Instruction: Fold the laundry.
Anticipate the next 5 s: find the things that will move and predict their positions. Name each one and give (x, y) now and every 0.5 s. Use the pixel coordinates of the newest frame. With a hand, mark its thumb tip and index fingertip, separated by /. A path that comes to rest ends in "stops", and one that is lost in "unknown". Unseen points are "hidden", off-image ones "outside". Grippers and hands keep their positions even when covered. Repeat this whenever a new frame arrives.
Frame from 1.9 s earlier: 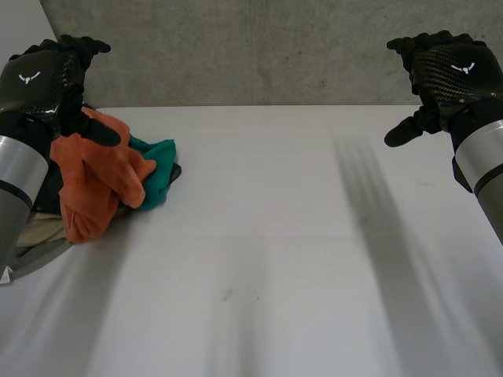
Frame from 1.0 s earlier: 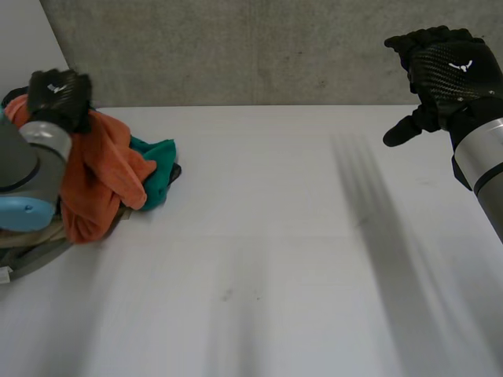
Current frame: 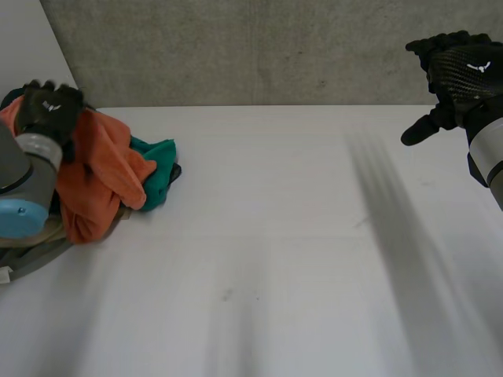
orange towel: (79, 159) (210, 125) (254, 203) (265, 228) (267, 227) (271, 224) (273, 224) (285, 213) (290, 204) (290, 199) (291, 194)
left robot hand: (69, 157)/(88, 107) (221, 103)/(226, 66) (231, 173)/(242, 98) (197, 263)/(214, 206) (192, 287)/(210, 244) (199, 260)/(212, 234) (202, 251)/(214, 229) (195, 210)/(207, 190) (183, 188)/(192, 169) (169, 179)/(177, 161) (155, 170)/(162, 153)
right robot hand: (405, 141)/(408, 47) (408, 142)/(410, 49) (403, 200)/(383, 125) (371, 250)/(353, 193) (360, 249)/(347, 212) (361, 245)/(348, 213) (362, 238)/(350, 209) (375, 210)/(361, 182) (386, 205)/(373, 178) (395, 211)/(383, 186) (403, 217)/(394, 194)

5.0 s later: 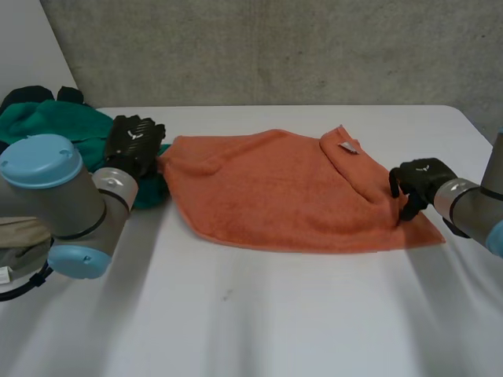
orange towel: (291, 193) (290, 194) (292, 181) (283, 161) (307, 135) (322, 96) (299, 238) (314, 212) (313, 214) (314, 215) (314, 208)
left robot hand: (154, 170)/(160, 152) (146, 168)/(152, 147) (134, 146)/(140, 124) (105, 107)/(108, 82) (135, 92)/(145, 71) (141, 102)/(147, 79) (99, 287)/(120, 265) (157, 173)/(167, 151) (161, 196)/(179, 130) (189, 177)/(210, 122) (175, 155)/(182, 92)
right robot hand: (404, 218)/(395, 195) (427, 235)/(408, 201) (451, 202)/(433, 175) (501, 147)/(489, 126) (501, 90)/(496, 67) (486, 90)/(475, 63) (501, 263)/(489, 245) (472, 197)/(457, 170) (470, 232)/(447, 173) (441, 207)/(420, 155) (459, 173)/(459, 116)

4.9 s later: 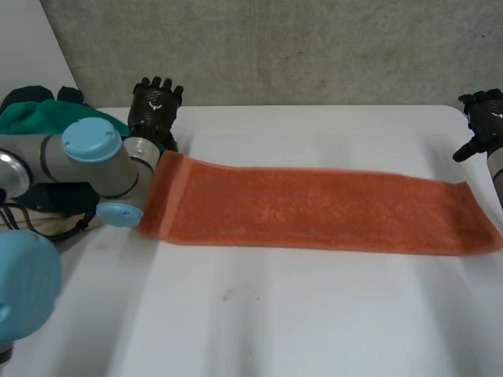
orange towel: (314, 208) (314, 210) (367, 220) (310, 223) (292, 224) (279, 227) (270, 231) (270, 232) (266, 233) (263, 232) (301, 205)
left robot hand: (174, 151)/(180, 89) (179, 173)/(192, 105) (178, 171)/(187, 95) (170, 174)/(179, 96) (192, 182)/(205, 104) (195, 183)/(208, 103) (212, 198)/(225, 122) (253, 226)/(267, 160) (256, 212)/(287, 137) (261, 205)/(302, 123) (264, 201)/(305, 118)
right robot hand: (456, 158)/(461, 98) (472, 236)/(454, 185) outside (248, 237)/(209, 205) (349, 257)/(324, 211) (304, 259)/(268, 209) (275, 249)/(238, 193) (321, 236)/(306, 171) (317, 264)/(305, 197) (309, 269)/(299, 216) (364, 192)/(360, 166)

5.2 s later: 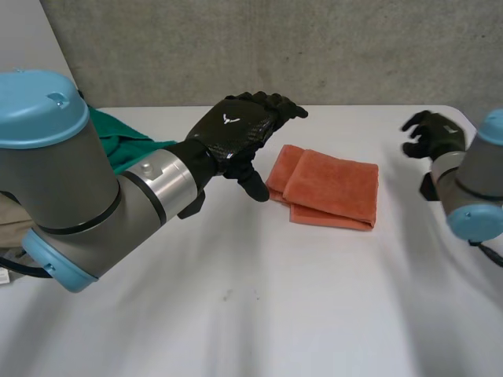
orange towel: (326, 188) (326, 188) (322, 188) (380, 174) (471, 153) (471, 157) (470, 160) stops
green towel: (93, 148) (93, 148) (93, 148) (93, 148) (93, 148) (93, 148) (93, 148) (117, 149) (217, 154) (263, 230) (263, 230)
left robot hand: (264, 198)/(306, 115) (269, 200)/(311, 117) (267, 208)/(308, 127) (267, 209)/(308, 128) (262, 204)/(302, 123) (184, 183)/(212, 116) (106, 162)/(121, 110) (90, 144)/(100, 120) (207, 120)/(219, 81) (224, 222)/(255, 153) (231, 282)/(265, 217)
right robot hand: (405, 148)/(403, 129) (398, 174)/(398, 121) (369, 186)/(361, 154) outside outside outside outside (371, 267)/(325, 204) (390, 239)/(362, 169) (387, 249)/(364, 184) (342, 270)/(319, 214)

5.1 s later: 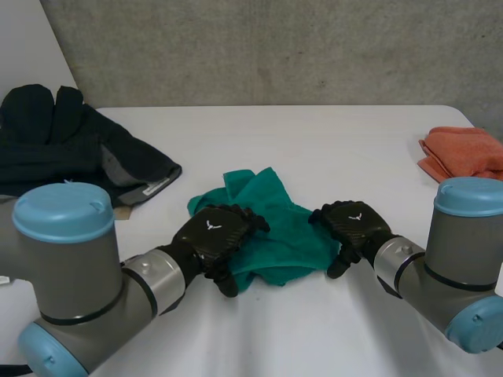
green towel: (263, 230) (263, 231) (266, 232) (234, 191) (214, 155) (297, 192) (302, 199) (294, 194) (296, 196) (301, 200) (279, 217)
left robot hand: (233, 294)/(267, 229) (233, 273)/(253, 227) (234, 252)/(247, 226) (207, 149)/(217, 126) (170, 60)/(180, 38) (120, 149)/(142, 139) (205, 219)/(222, 170) (227, 221)/(239, 209) (258, 239)/(265, 210) (295, 265)/(297, 203) (244, 257)/(250, 206)
right robot hand: (332, 274)/(310, 220) (336, 281)/(315, 226) (345, 275)/(323, 211) (319, 231)/(307, 187) (302, 183)/(297, 162) (376, 156)/(358, 137) (355, 166)/(341, 151) (344, 110)/(335, 92) (341, 101)/(333, 84) (340, 108)/(332, 93) (347, 149)/(337, 128)

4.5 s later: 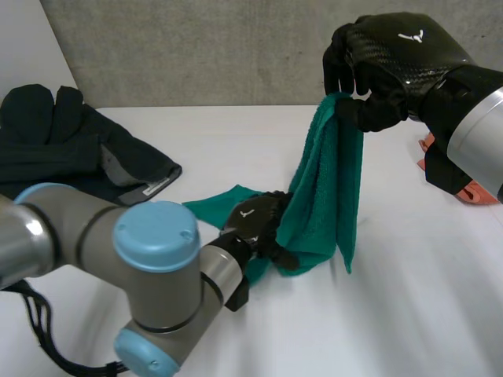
green towel: (301, 200) (279, 217) (257, 233) (245, 239) (250, 229) (258, 182) (270, 110) (278, 98) (282, 177) (279, 187) (271, 180)
left robot hand: (295, 265)/(297, 203) (244, 257)/(250, 206) (193, 250)/(203, 210) (154, 238)/(166, 207) (135, 219)/(145, 196) (125, 169)/(133, 147) (122, 99)/(129, 75) (122, 82)/(129, 58) (129, 145)/(138, 123) (130, 144)/(139, 121) (129, 131)/(138, 108)
right robot hand: (340, 108)/(332, 93) (347, 149)/(337, 128) (355, 191)/(343, 164) (358, 212)/(345, 185) (356, 202)/(344, 182) (366, 164)/(354, 144) (384, 107)/(371, 83) (394, 115)/(381, 85) (390, 220)/(378, 182) (383, 237)/(367, 201) (335, 240)/(322, 191)

